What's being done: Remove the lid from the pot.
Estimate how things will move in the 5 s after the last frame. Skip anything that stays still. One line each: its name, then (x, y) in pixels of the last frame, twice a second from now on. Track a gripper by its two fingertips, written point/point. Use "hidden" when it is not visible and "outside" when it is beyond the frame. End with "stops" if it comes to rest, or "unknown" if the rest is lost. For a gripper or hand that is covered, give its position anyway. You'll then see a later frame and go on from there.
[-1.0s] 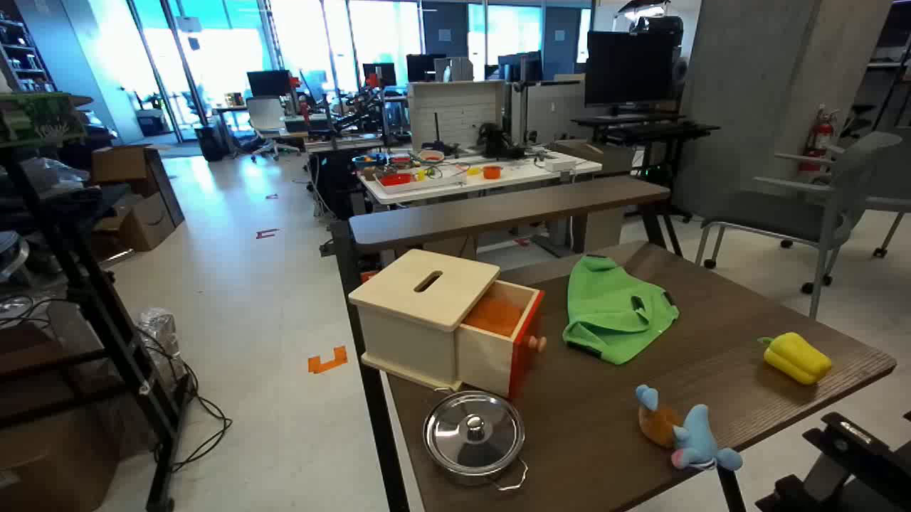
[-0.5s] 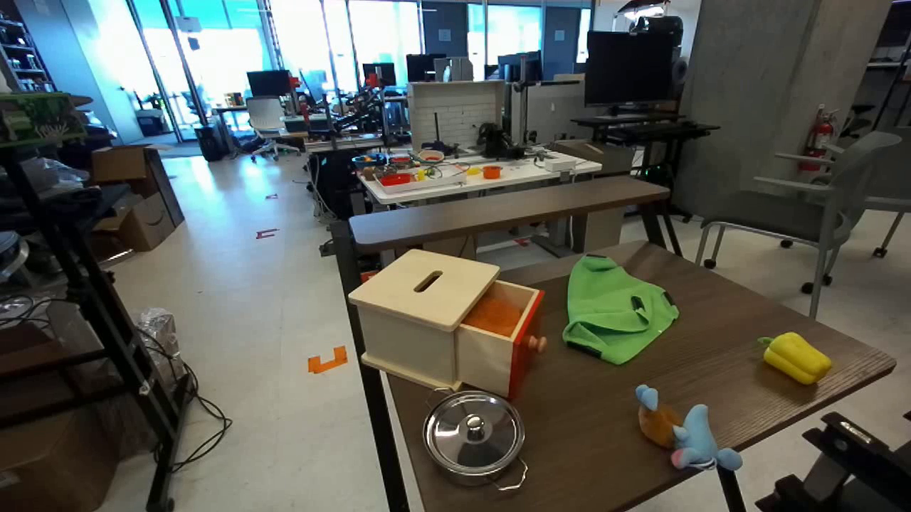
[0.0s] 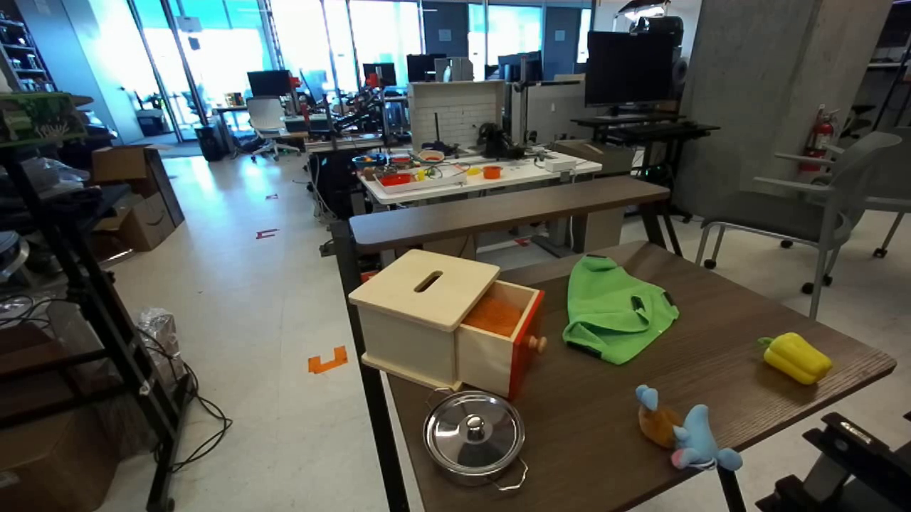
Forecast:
steel pot lid with knob: (474, 432) (474, 432) (474, 432) (474, 432) (447, 450) (439, 453) stops
steel pot with two handles: (474, 441) (474, 441) (474, 441) (474, 441) (447, 460) (440, 462) stops
gripper: outside (790, 205)/(743, 222) (610, 312)/(541, 338) (519, 386)/(454, 408) (474, 430)/(406, 461) (458, 415)/(389, 445) (456, 399)/(387, 427) (501, 395)/(433, 440) (532, 385)/(475, 439) (518, 394)/(461, 453) (500, 402)/(441, 458)

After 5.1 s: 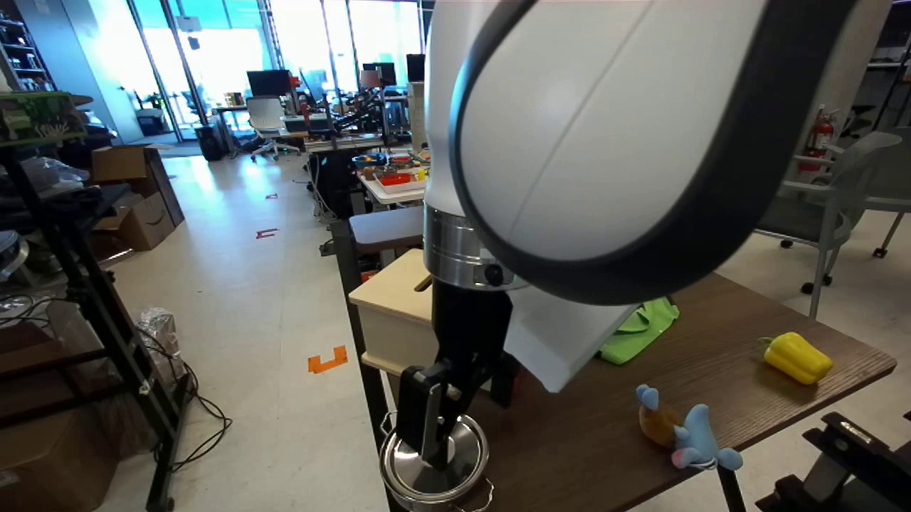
steel pot lid with knob: (434, 454) (433, 454) (430, 449) (436, 440) (449, 428) (523, 388) (643, 313) (703, 322) (723, 344) (718, 366) (713, 384)
gripper: (498, 403)/(439, 459) (475, 420)/(431, 462) (452, 434)/(435, 450) (451, 431)/(438, 442) (461, 421)/(449, 432) (535, 378)/(524, 390) (663, 306)/(653, 312) (721, 300)/(712, 305) (744, 358)/(734, 364) (727, 380)/(714, 388) (712, 342)/(675, 362)

